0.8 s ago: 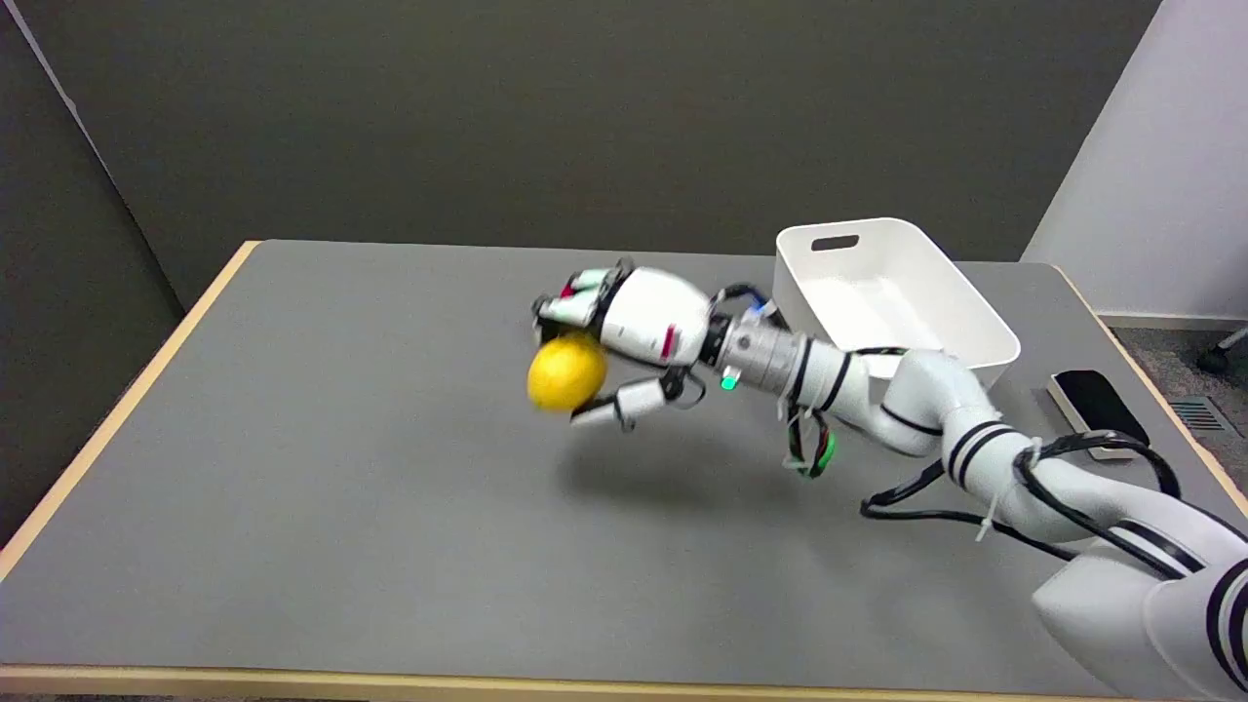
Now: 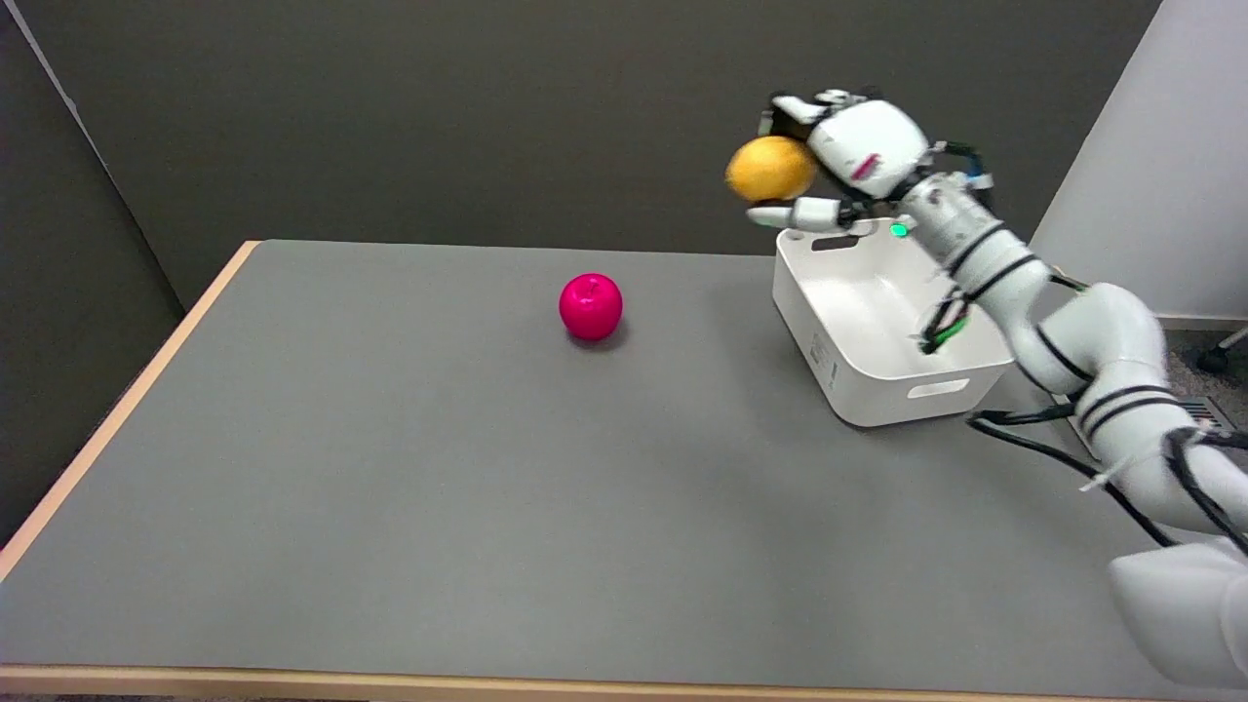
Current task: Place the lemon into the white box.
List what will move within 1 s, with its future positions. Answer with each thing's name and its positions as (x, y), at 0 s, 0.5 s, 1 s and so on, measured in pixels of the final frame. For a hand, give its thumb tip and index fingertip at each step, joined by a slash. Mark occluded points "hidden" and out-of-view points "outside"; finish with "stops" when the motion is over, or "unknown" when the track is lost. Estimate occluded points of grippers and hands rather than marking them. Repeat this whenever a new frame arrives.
yellow lemon: (770, 170) (895, 209) (881, 273)
white robot hand: (749, 215)/(762, 135) (872, 248)/(899, 181) (870, 310)/(874, 230)

